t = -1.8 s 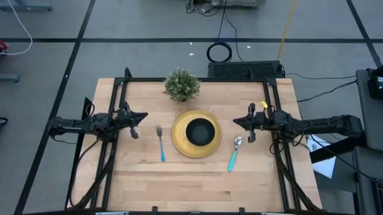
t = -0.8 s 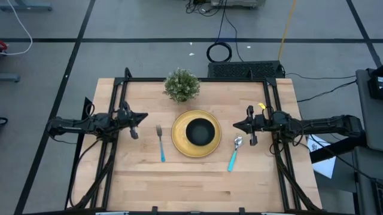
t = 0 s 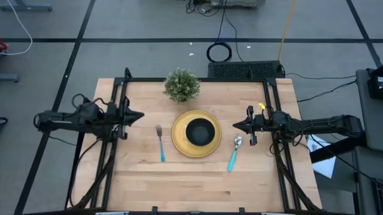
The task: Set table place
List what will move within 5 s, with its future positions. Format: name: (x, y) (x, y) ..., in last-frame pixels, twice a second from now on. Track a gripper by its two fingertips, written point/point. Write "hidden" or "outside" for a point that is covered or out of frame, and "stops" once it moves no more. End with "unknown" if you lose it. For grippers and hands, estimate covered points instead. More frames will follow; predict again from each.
fork with turquoise handle: (161, 143) (161, 143) (161, 143) (161, 143) (161, 143) (161, 143) (161, 143) (164, 142) (167, 139) (171, 138) (172, 137)
robot's left gripper: (145, 114)/(145, 114) (152, 118)/(152, 119) (161, 130)/(161, 130) (160, 137)/(161, 137) (161, 148)/(161, 148) (160, 145)/(163, 148) (157, 146)/(162, 149) (160, 144)/(165, 146) (163, 143)/(167, 146) (170, 145)/(174, 148) (170, 148)/(174, 152)

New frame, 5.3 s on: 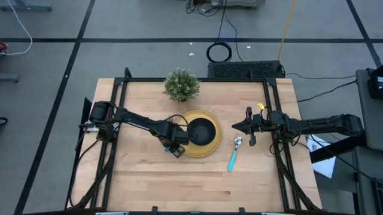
fork with turquoise handle: (169, 134) (168, 133) (171, 134) (172, 134) (172, 134) (170, 128) (166, 124) stops
large yellow plate: (197, 133) (197, 133) (197, 133) (197, 133) (200, 135) (211, 144) stops
small black plate: (201, 132) (201, 132) (201, 132) (201, 132) (204, 133) (216, 143) stops
robot's left gripper: (169, 142)/(173, 147) (166, 141)/(170, 146) (164, 136)/(168, 141) (165, 139)/(169, 143) (166, 143)/(167, 144) (167, 136)/(167, 136) (168, 127)/(168, 127) (168, 128)/(168, 128) (164, 128)/(167, 131) (159, 125)/(165, 133) (162, 127)/(166, 132)

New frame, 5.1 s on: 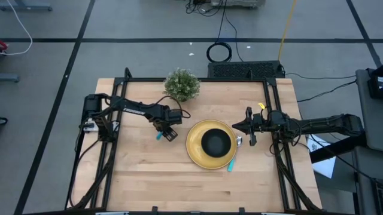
robot's left gripper: (163, 128)/(166, 132) (163, 131)/(165, 133) (164, 129)/(165, 130) (165, 123)/(165, 123) (165, 123)/(165, 123) (168, 119)/(168, 119) (168, 119)/(169, 119) (166, 118)/(170, 122) (165, 119)/(169, 124) (167, 122)/(167, 122) (168, 122)/(168, 122)

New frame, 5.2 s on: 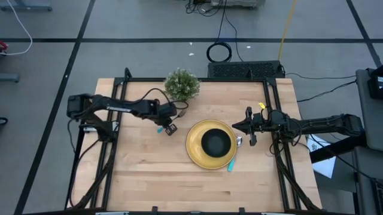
fork with turquoise handle: (172, 121) (174, 122) (176, 122) (177, 123) (179, 124) (179, 124) (179, 124) (179, 124) (179, 125) (184, 130) (183, 129)
robot's left gripper: (170, 122)/(170, 123) (172, 124)/(172, 124) (174, 123)/(174, 123) (177, 124)/(177, 124) (178, 124)/(178, 124) (178, 125)/(178, 125) (178, 125)/(178, 125) (178, 125)/(178, 125) (178, 125)/(178, 125) (181, 131)/(181, 131) (185, 135)/(186, 135)

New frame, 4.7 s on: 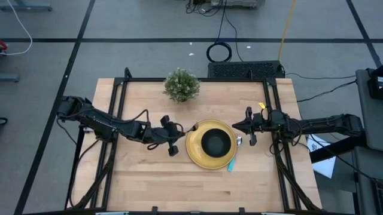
fork with turquoise handle: (186, 133) (181, 127) (166, 117) (157, 120) (157, 124) (157, 125) (157, 125) (157, 125) (157, 125) (157, 125) (161, 128)
robot's left gripper: (184, 133)/(185, 134) (182, 128)/(182, 128) (166, 118)/(166, 118) (157, 123)/(157, 123) (158, 129)/(158, 129) stops

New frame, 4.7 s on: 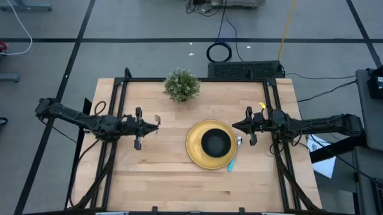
fork with turquoise handle: (157, 125) (163, 130) (168, 135) (172, 137) (178, 137) (182, 135) (185, 134) (187, 135) (189, 134) (191, 131) (194, 128)
robot's left gripper: (158, 127)/(158, 127) (162, 132)/(162, 133) (168, 139)/(168, 139) (171, 142)/(171, 142) (178, 145)/(178, 145) (182, 139)/(182, 139) (182, 136)/(182, 136) (186, 138)/(186, 138) (187, 136)/(187, 136) (190, 135)/(190, 135) (192, 131)/(192, 131)

